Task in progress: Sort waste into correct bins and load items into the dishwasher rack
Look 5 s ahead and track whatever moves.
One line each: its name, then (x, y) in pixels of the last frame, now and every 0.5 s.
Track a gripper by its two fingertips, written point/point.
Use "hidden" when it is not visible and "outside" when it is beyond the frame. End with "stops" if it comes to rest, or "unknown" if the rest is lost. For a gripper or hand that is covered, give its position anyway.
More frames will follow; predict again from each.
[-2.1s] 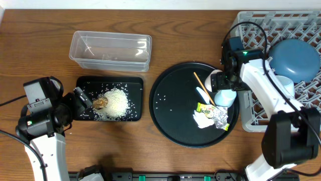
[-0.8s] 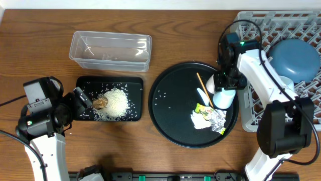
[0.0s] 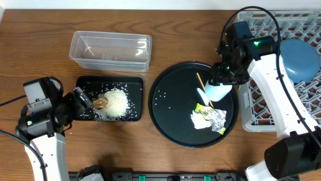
light blue cup: (219, 90) (254, 85) (304, 81) (316, 84) (309, 91) (303, 97) stops
pale pink cup: hidden hidden (216, 82) (216, 82) (216, 82) (216, 82) (216, 82) (216, 82) (214, 85) (247, 69) (289, 61)
right gripper: (212, 83)/(232, 84) outside outside outside outside (238, 51)/(261, 54) (216, 64)/(239, 67) (203, 74)/(230, 76) (207, 78)/(224, 79) (243, 61)/(260, 67) (274, 46)/(291, 57)

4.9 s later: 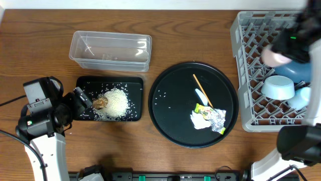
pale pink cup: (276, 55) (320, 78) (318, 87) (315, 89) stops
right gripper: (274, 46)/(291, 57) outside outside outside outside (213, 61)/(234, 62) (205, 61)/(223, 64) (196, 61)/(210, 65) (191, 69)/(202, 71) (192, 83)/(203, 81) (194, 86)/(203, 84)

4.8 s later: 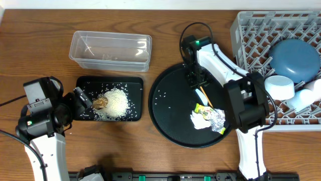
wooden chopstick: (205, 94) (205, 95) (206, 96) (209, 96) (209, 97) (211, 97) (211, 98) (213, 99) (223, 85) (246, 71) (262, 66)
crumpled white napkin: (200, 120) (199, 120) (198, 121) (197, 121) (197, 121) (197, 121) (196, 121) (192, 121) (189, 121) stops
yellow foil wrapper: (212, 117) (211, 117) (210, 117) (209, 117) (209, 118) (209, 118) (209, 118) (205, 120) stops
right gripper: (193, 86)/(204, 83) (196, 87)/(203, 85) (198, 88)/(202, 86) (200, 83)/(204, 81) (199, 82)/(203, 80) (198, 78)/(202, 76) (200, 83)/(204, 82) (204, 85)/(208, 84) (216, 68)/(220, 67) (243, 52)/(247, 51) (257, 46)/(267, 46)

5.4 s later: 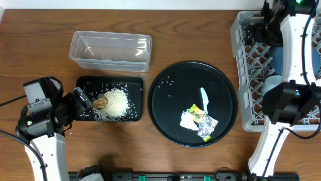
crumpled white napkin: (189, 121) (189, 121) (189, 121) (189, 121) (189, 121) (189, 121) hidden hidden hidden hidden (141, 52)
left gripper: (78, 88)/(91, 105) (78, 88)/(91, 105) (78, 88)/(91, 105) (88, 90)/(99, 106) (129, 103)/(133, 122) (166, 108)/(164, 129) (181, 110)/(178, 129) (193, 112)/(189, 127) (191, 115)/(188, 127) (188, 118)/(186, 124) (155, 72)/(156, 78)
right gripper: (249, 43)/(269, 45) (250, 35)/(268, 40) (256, 35)/(273, 40) stops

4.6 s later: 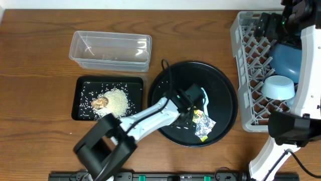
crumpled white napkin: hidden (141, 52) (125, 37) (124, 52) stops
left gripper: (188, 118)/(186, 124) (147, 61)/(149, 67) (126, 39)/(130, 45) (122, 31)/(133, 47) (155, 61)/(158, 77) (188, 90)/(184, 107) (194, 99)/(188, 113) (199, 107)/(192, 119) (197, 109)/(192, 118) (195, 110)/(191, 116) (197, 109)/(191, 118)

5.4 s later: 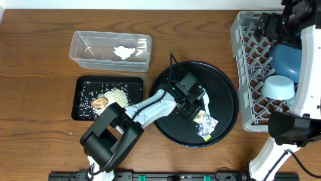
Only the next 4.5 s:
yellow foil wrapper: (203, 122) (203, 122) (203, 122) (203, 122) (203, 122) (203, 122) (203, 120) (203, 104) (168, 59) (130, 36)
left gripper: (199, 108)/(191, 119) (199, 109)/(192, 119) (201, 107)/(194, 119) (204, 112)/(195, 124) (201, 112)/(194, 122) (198, 114)/(194, 120) (197, 113)/(194, 117) (195, 100)/(193, 104) (156, 57)/(157, 61) (117, 38)/(120, 42)

